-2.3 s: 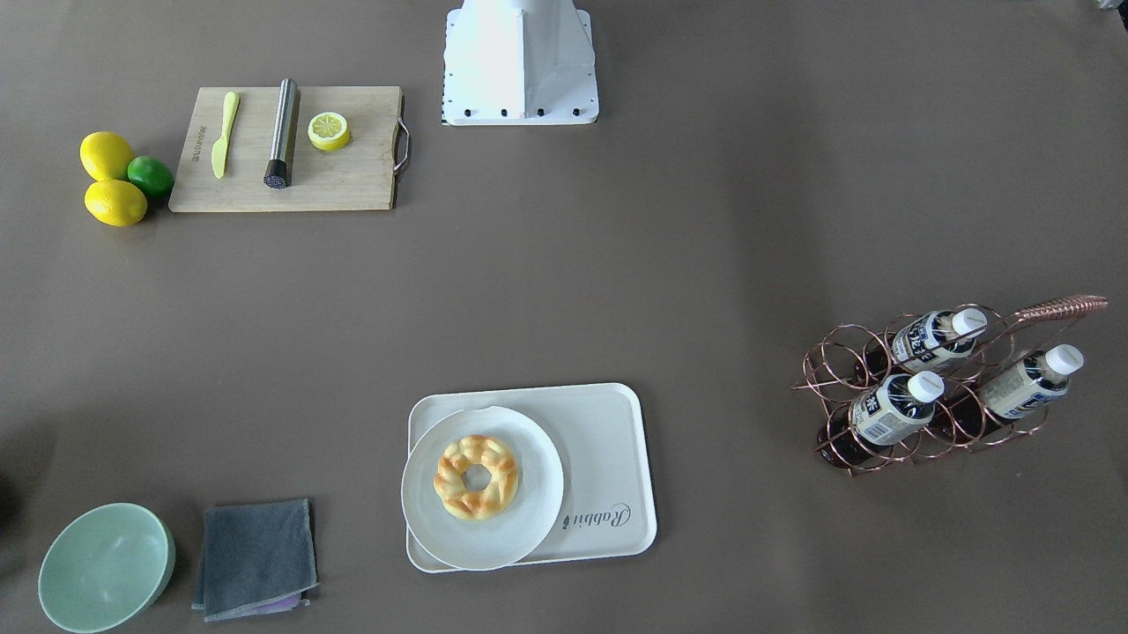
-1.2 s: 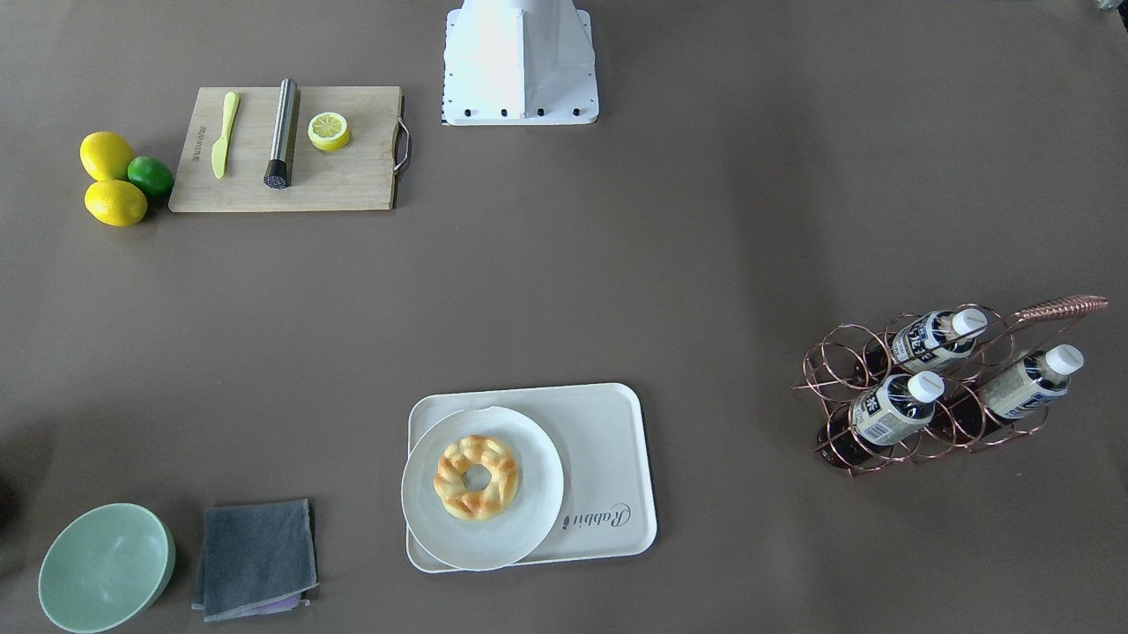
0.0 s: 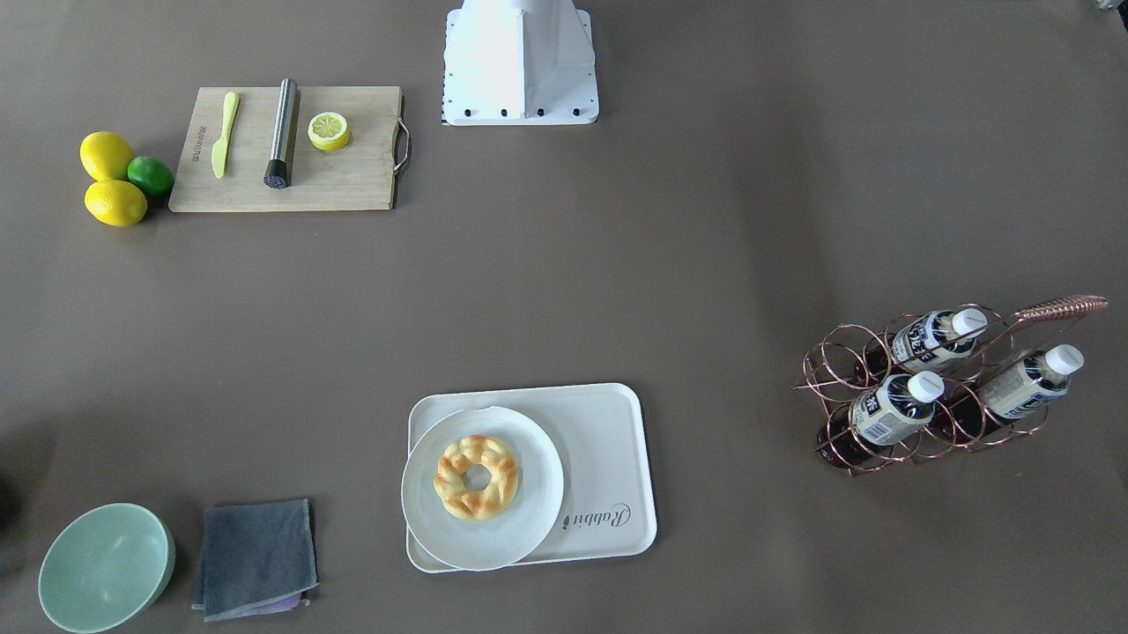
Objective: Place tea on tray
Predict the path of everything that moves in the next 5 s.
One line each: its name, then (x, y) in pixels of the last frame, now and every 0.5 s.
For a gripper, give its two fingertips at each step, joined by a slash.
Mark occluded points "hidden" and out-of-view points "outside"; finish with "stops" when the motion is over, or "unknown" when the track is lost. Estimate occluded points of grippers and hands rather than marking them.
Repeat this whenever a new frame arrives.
right gripper: outside outside outside outside outside (1017, 240)/(1096, 252) (971, 273)/(1048, 283) (926, 307)/(999, 314) (934, 319)/(994, 319) (938, 323)/(990, 322) (946, 321)/(993, 320)

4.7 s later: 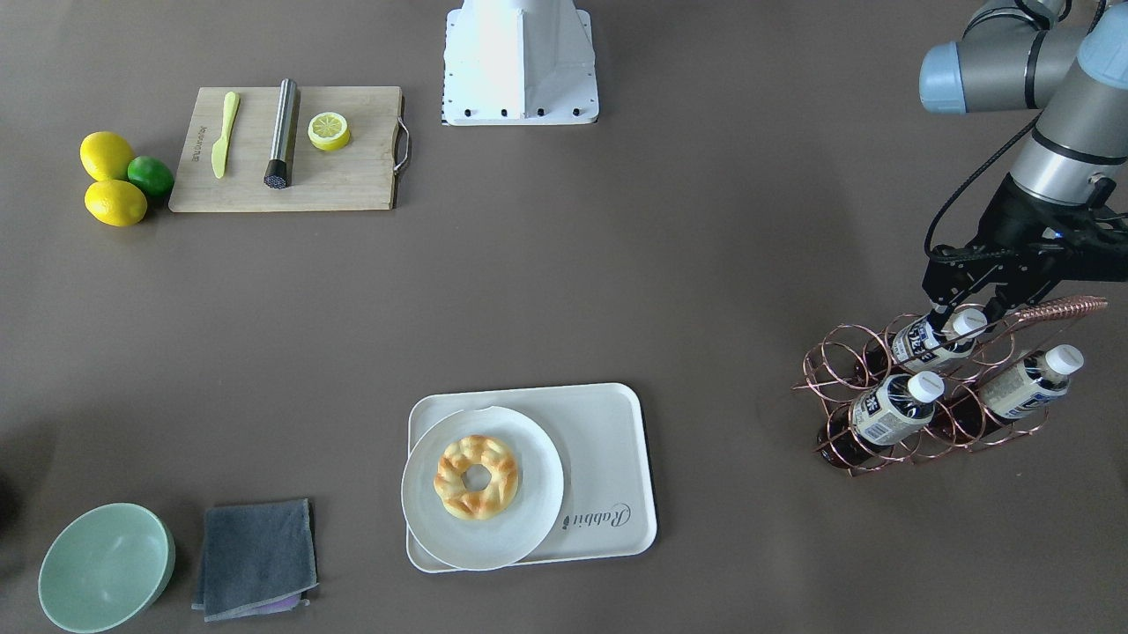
tea bottle with white cap: (920, 345) (925, 342) (929, 339) (935, 322) (942, 280) (868, 254) (699, 249) (580, 243) (558, 238) (541, 234) (538, 231)
right gripper: (939, 324)/(989, 322) (950, 320)/(995, 318) (961, 316)/(1001, 314) (973, 296)/(1010, 295) (988, 243)/(1026, 244) (907, 214)/(944, 216) (716, 212)/(750, 215) (580, 210)/(612, 213) (553, 205)/(585, 207) (529, 199)/(567, 201) (513, 188)/(585, 191)

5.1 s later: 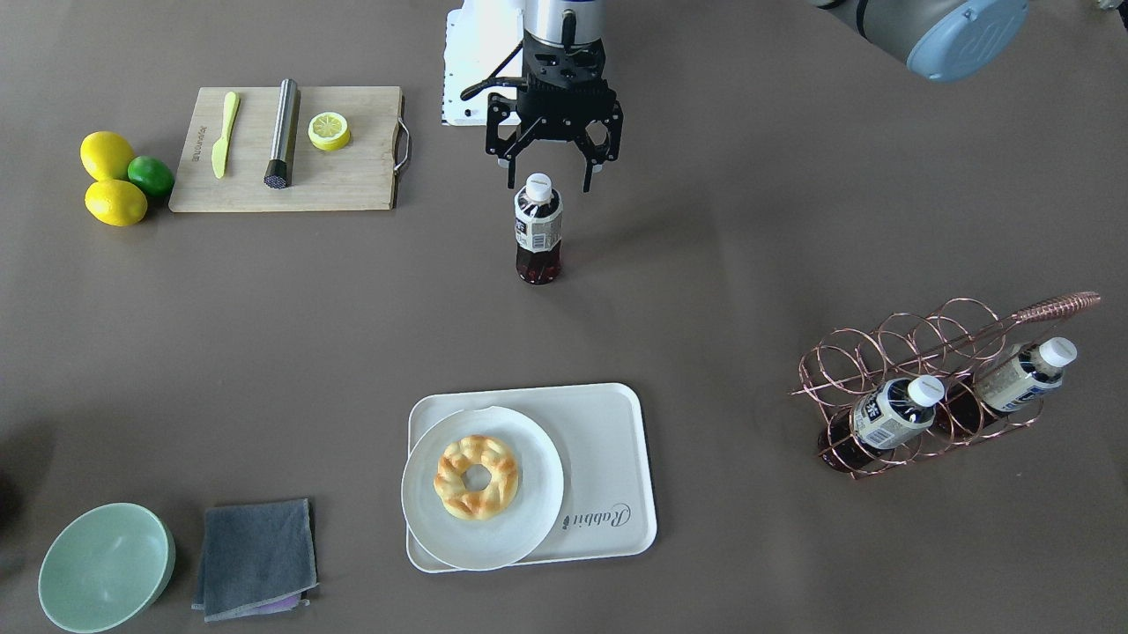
tea bottle with white cap: (538, 231) (538, 231) (538, 231) (538, 231) (538, 231) (538, 231) (538, 231) (538, 231) (545, 247) (559, 279) (574, 321)
left gripper: outside outside outside (315, 137)/(394, 128) (398, 156)/(474, 148) (482, 175)/(555, 168) (513, 184)/(576, 179) (519, 188)/(566, 185) (529, 204)/(568, 202) (543, 229)/(580, 228) (558, 273)/(595, 272)
right gripper: (511, 187)/(587, 190) (585, 202)/(663, 207) (658, 217)/(739, 225) (723, 228)/(806, 237) (771, 229)/(854, 239) (819, 230)/(902, 242) (836, 231)/(919, 244) (837, 232)/(920, 244) (850, 232)/(933, 243) (875, 230)/(958, 240) (916, 221)/(996, 230)

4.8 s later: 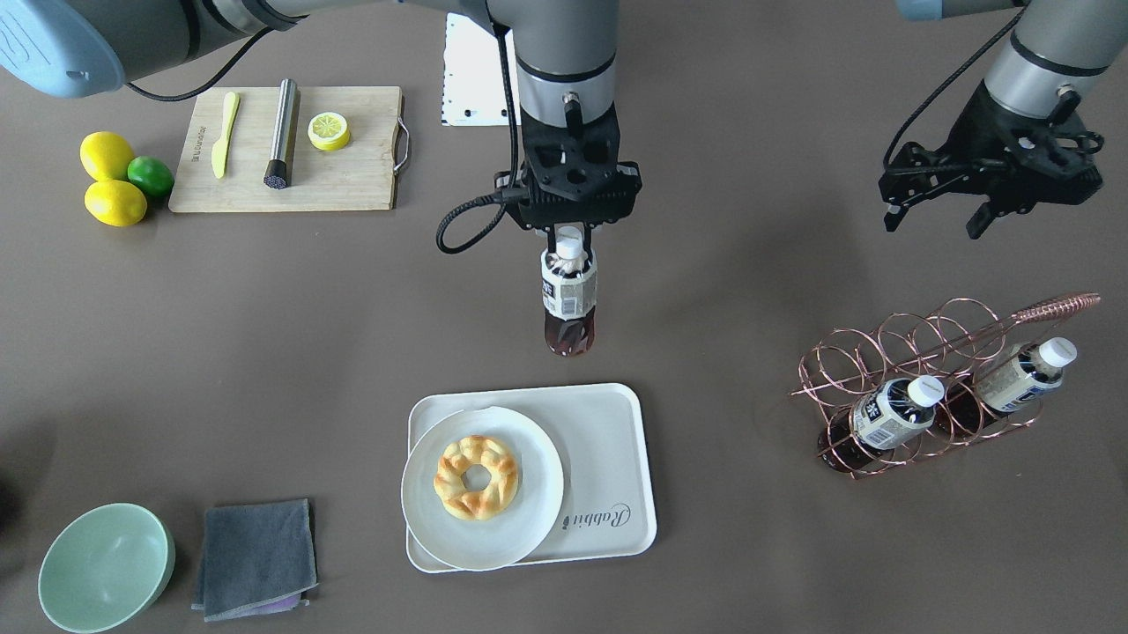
tea bottle with white cap: (567, 298) (583, 356) (598, 414) (608, 453) stops
left gripper: (552, 245)/(587, 243) (568, 316)/(606, 315) (585, 387)/(625, 387) (593, 435)/(642, 435) (584, 436)/(654, 436) (422, 411)/(485, 408) (204, 375)/(250, 368) (0, 342)/(30, 331) outside outside outside
right gripper: (890, 229)/(973, 238) (956, 210)/(1031, 219) (1021, 191)/(1089, 201) (1065, 178)/(1126, 189) (1066, 179)/(1126, 190) outside outside outside outside outside outside

